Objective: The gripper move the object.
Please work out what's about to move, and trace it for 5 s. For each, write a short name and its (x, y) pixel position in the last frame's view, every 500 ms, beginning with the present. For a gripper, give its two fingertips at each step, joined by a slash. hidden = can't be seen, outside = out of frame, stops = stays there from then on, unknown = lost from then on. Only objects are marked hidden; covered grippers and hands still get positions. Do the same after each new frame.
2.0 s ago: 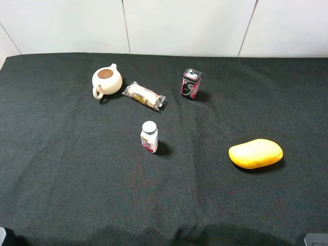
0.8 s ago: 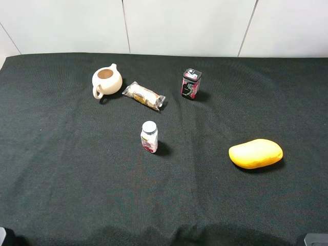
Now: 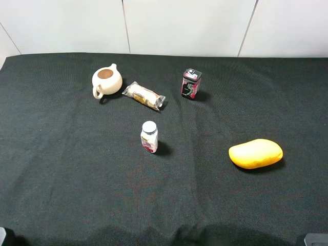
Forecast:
black robot gripper: outside outside outside outside outside (316, 101)/(327, 100) (301, 68)/(327, 66) (266, 47)/(304, 45) (221, 44)/(260, 39) (196, 52)/(232, 42) (185, 63)/(216, 48)

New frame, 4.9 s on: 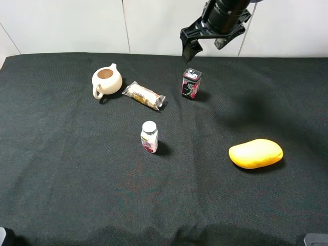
black robot gripper: (186, 61)/(218, 48) (185, 69)/(207, 49) (182, 75)/(201, 53) (186, 78)/(204, 57) (184, 80)/(201, 60) (183, 84)/(200, 65) (183, 94)/(199, 74) (182, 97)/(198, 78) (181, 99)/(197, 81) stops

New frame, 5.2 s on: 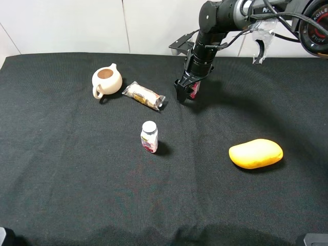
black and pink gum box: (191, 84) (192, 84) (192, 84) (194, 75) (197, 57) (204, 38) (214, 27) (232, 34) (254, 52) (255, 70) (236, 84)
black robot gripper: (180, 101)/(197, 84) (185, 98)/(193, 88) (185, 97)/(193, 88) (186, 88)/(194, 79) (187, 70)/(196, 62) (192, 51)/(202, 43) (200, 41)/(210, 33) (215, 48)/(226, 40) (234, 68)/(246, 58) (233, 86)/(246, 76) (215, 99)/(230, 90)

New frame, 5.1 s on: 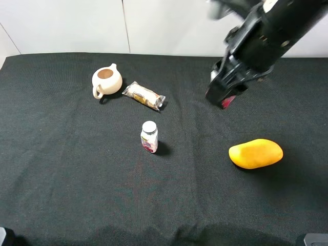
black and pink gum box: (231, 87) (190, 116) (174, 131) (171, 136) (171, 142) (172, 147) (171, 148) (171, 151) stops
black robot gripper: (211, 102)/(226, 93) (174, 130)/(188, 120) (160, 147)/(173, 136) (159, 152)/(171, 141) (160, 158)/(172, 147) (161, 162)/(173, 152) (161, 163)/(172, 153) (160, 166)/(172, 155) stops

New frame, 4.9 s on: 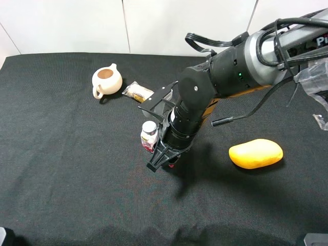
black robot gripper: (160, 166)/(172, 155) (158, 168)/(175, 152) (154, 172)/(178, 149) (153, 168)/(178, 144) (159, 159)/(187, 135) (175, 145)/(205, 120) (208, 126)/(238, 101) (242, 105)/(273, 82) (296, 87)/(327, 65) outside outside

